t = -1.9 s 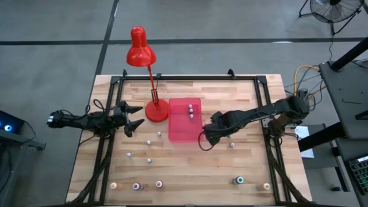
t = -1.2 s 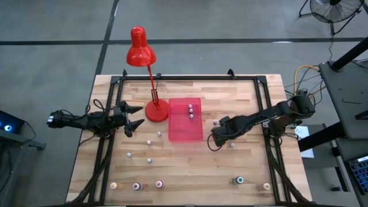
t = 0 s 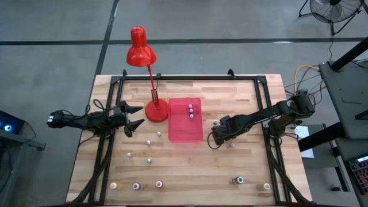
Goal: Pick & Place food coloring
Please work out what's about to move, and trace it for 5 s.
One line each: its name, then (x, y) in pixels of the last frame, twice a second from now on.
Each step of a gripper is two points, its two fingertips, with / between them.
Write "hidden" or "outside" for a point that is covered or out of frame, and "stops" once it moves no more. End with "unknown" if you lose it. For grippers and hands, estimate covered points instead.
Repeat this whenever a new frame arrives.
robot's right gripper: (226, 135)/(228, 135) (220, 131)/(222, 130) (202, 124)/(203, 122) (193, 125)/(194, 123) (192, 122)/(191, 120) (190, 122)/(189, 120) (189, 122)/(188, 120) (193, 124)/(192, 122) (191, 124)/(190, 123) (193, 125)/(190, 122) (190, 122)/(186, 115)

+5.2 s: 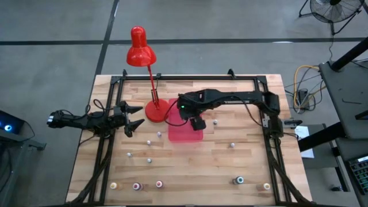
robot's right gripper: (191, 119)/(188, 110) (207, 125)/(211, 116) (221, 137)/(228, 131) (225, 145)/(233, 139) (226, 148)/(234, 143) (227, 148)/(232, 144) (229, 148)/(231, 146) (230, 146)/(231, 144) (219, 136)/(220, 134) (202, 134)/(202, 132) (194, 130)/(193, 128)

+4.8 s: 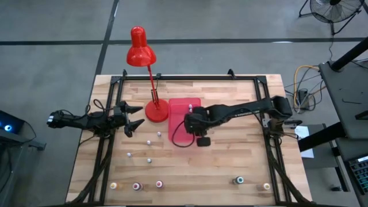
robot's right gripper: (195, 130)/(194, 128) (193, 128)/(192, 126) (192, 128)/(191, 126) (193, 128)/(191, 126) (195, 128)/(191, 122) (188, 115)/(189, 107) (196, 112)/(202, 106) (208, 118)/(213, 113) (216, 123)/(220, 117) (214, 124)/(217, 117) (216, 123)/(217, 119)

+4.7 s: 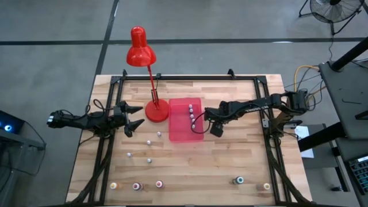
robot's right gripper: (215, 124)/(217, 118) (216, 121)/(217, 120) (215, 120)/(215, 120) (219, 119)/(219, 119) (217, 122)/(218, 119) (214, 123)/(215, 118) (212, 123)/(213, 119) (212, 122)/(213, 120) (212, 119)/(213, 117) (210, 117)/(210, 115) (200, 128)/(200, 126)

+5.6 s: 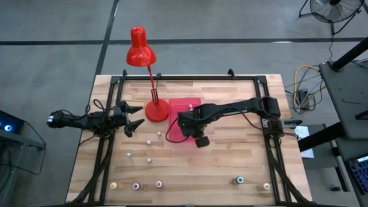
robot's right gripper: (192, 135)/(192, 133) (192, 135)/(191, 133) (193, 135)/(192, 132) (193, 135)/(191, 131) (192, 134)/(190, 128) (200, 126)/(201, 119) (221, 141)/(225, 135) (247, 181)/(247, 171) (251, 180)/(251, 171) (241, 183)/(241, 174) (236, 186)/(236, 177)

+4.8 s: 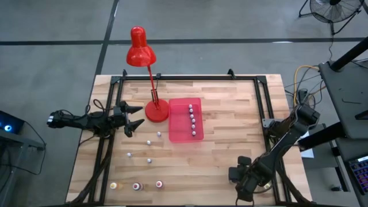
robot's right gripper: (237, 186)/(237, 178) (235, 185)/(235, 176) (234, 183)/(234, 176) (235, 181)/(235, 176) (225, 164)/(225, 160) (207, 123)/(207, 119) (194, 97)/(195, 94) (195, 100)/(196, 97) stops

